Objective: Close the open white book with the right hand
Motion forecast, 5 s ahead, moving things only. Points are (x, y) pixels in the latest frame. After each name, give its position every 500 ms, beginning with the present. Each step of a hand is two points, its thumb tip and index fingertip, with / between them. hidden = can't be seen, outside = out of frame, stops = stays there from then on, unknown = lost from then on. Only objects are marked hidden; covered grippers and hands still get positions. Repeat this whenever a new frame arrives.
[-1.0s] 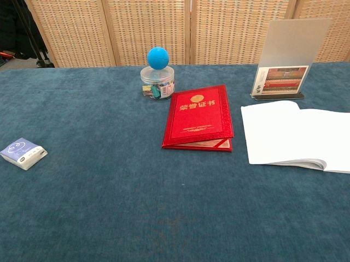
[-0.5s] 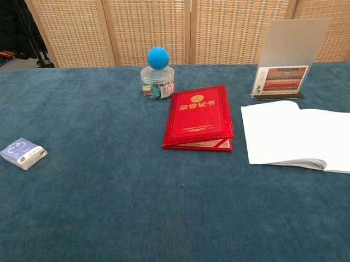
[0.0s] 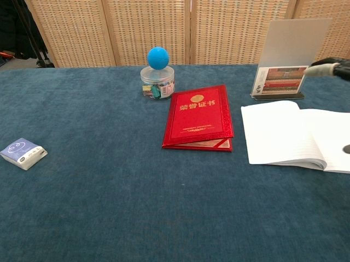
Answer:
white book with yellow spine: (311, 136) (311, 136) (311, 136) (311, 136) (311, 136) (311, 136) (311, 136) (311, 136) (311, 136) (311, 136) (311, 123)
right robot hand: (344, 149)/(305, 72) (282, 165)/(243, 104) (272, 171)/(235, 118) (278, 164)/(245, 118) (292, 167)/(257, 120) (298, 171)/(261, 124) (295, 171)/(261, 124) (293, 170)/(259, 122) (292, 170)/(258, 122) (291, 167)/(259, 120) (291, 136)/(262, 115)

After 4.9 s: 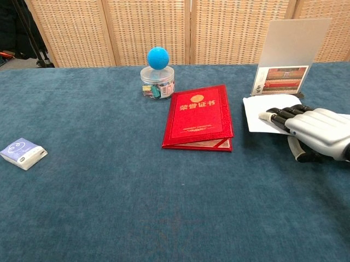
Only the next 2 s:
white book with yellow spine: (310, 124) (314, 119) (325, 110) (335, 102) (342, 106)
right robot hand: (290, 137)/(260, 116) (298, 132)/(270, 110) (328, 121)/(303, 101) outside outside

